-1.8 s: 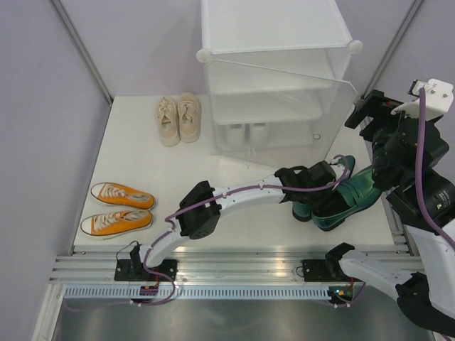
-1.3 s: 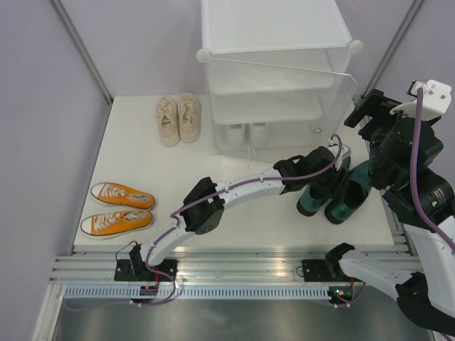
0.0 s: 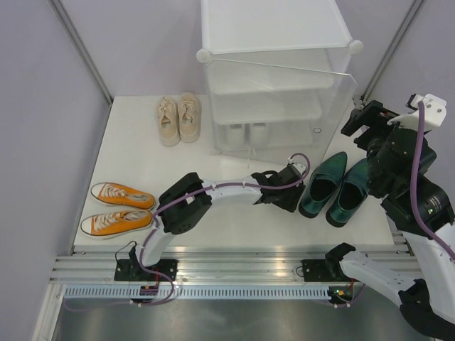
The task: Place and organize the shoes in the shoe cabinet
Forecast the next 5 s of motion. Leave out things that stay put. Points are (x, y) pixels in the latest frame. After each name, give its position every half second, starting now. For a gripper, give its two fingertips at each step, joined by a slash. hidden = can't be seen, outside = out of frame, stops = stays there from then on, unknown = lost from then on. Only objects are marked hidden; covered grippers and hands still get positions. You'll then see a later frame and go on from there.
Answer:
transparent cabinet door: (277, 113) (277, 113) (277, 113) (277, 113) (277, 113) (277, 113) (270, 122) (261, 140) (242, 153) (213, 162) (208, 162)
robot's left gripper: (283, 202)/(296, 208) (307, 202)/(320, 209) (291, 204)/(308, 214) (262, 194)/(280, 212) (222, 196)/(242, 211) (213, 196)/(233, 210) (209, 194)/(229, 209) (196, 186)/(218, 200) (166, 177)/(195, 186) (139, 182)/(169, 185) (157, 185)/(186, 191)
robot's right gripper: (355, 109)/(385, 122) (360, 108)/(390, 121) (346, 107)/(376, 118) (350, 66)/(380, 78) (381, 67)/(402, 81) (349, 103)/(358, 113) (334, 116)/(344, 124) (304, 151)/(315, 152) (257, 179)/(268, 176) (252, 168)/(267, 165) (304, 180)/(323, 184)

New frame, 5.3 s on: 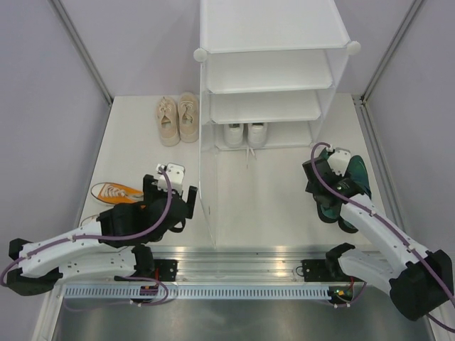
green loafer: (329, 185) (325, 187) (308, 181) (295, 162) (293, 157) stops
robot's right gripper: (316, 186)/(334, 191) (312, 193)/(312, 193) (298, 189)/(298, 189) (286, 165)/(286, 165) (282, 165)/(286, 164) (269, 145)/(286, 144) (230, 145)/(246, 142) (225, 138)/(242, 137) (224, 135)/(241, 135) (227, 136)/(245, 136) (226, 131)/(243, 130)

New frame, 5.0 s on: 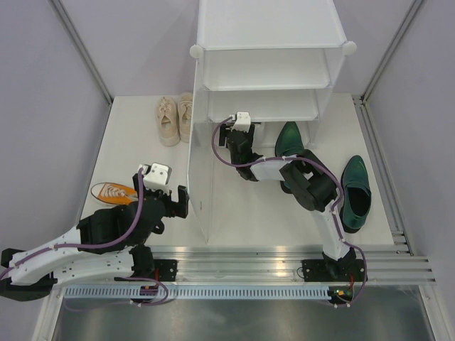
robot's right gripper: (226, 131)/(244, 130) (227, 131)/(239, 131) (227, 132)/(239, 132) (225, 134)/(236, 132) (223, 133)/(234, 131) (222, 133)/(232, 131) (215, 135)/(232, 133) (219, 131)/(237, 129) (240, 137)/(259, 138) (243, 130)/(262, 132) (249, 126)/(263, 128)

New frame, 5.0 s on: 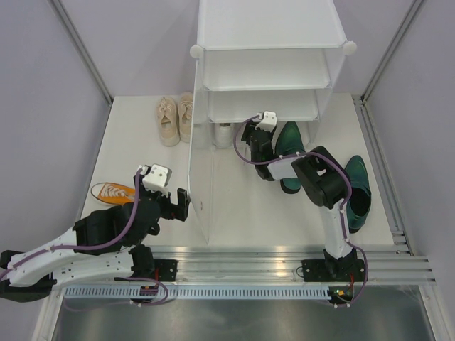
white sneaker: (255, 125) (254, 125) (252, 125) (251, 125) (249, 124) stops
robot's right gripper: (249, 126)/(263, 128) (248, 126)/(262, 128) (247, 127)/(261, 128) (246, 127)/(260, 128) (244, 126)/(258, 127) (241, 127)/(255, 128) (236, 125)/(255, 127) (241, 130)/(261, 131) (283, 146)/(301, 151) (298, 167)/(310, 173) (300, 165)/(300, 165)

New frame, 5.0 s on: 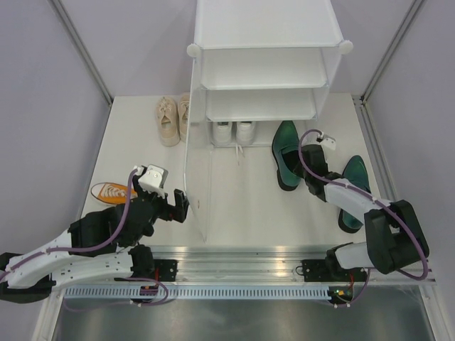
green loafer: (287, 155) (279, 142) (275, 134) (270, 129) (269, 127) (269, 127) (269, 127) (269, 126) stops
robot's right gripper: (300, 165)/(300, 165) (296, 153)/(296, 153) (289, 141)/(289, 141) (283, 135)/(283, 135) (275, 123)/(289, 132) (275, 123)/(290, 132) (258, 146)/(280, 148) (260, 138)/(279, 140) (263, 135)/(278, 137) (264, 130)/(278, 131) (262, 129)/(279, 131)

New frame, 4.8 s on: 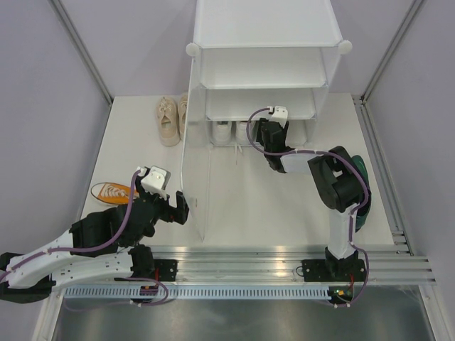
green loafer: (355, 194) (355, 194) (355, 194) (355, 194) (355, 194) (356, 195) (355, 196) (340, 189) (325, 183) (313, 177) (310, 174)
robot's right gripper: (264, 130)/(278, 131) (264, 127)/(284, 129) (265, 124)/(286, 127) (287, 125)/(306, 132) (344, 145)/(362, 163) (346, 187)/(359, 206) (346, 192)/(346, 192) (335, 187)/(335, 187) (316, 181)/(316, 181) (303, 172)/(303, 172) (299, 170)/(299, 170)

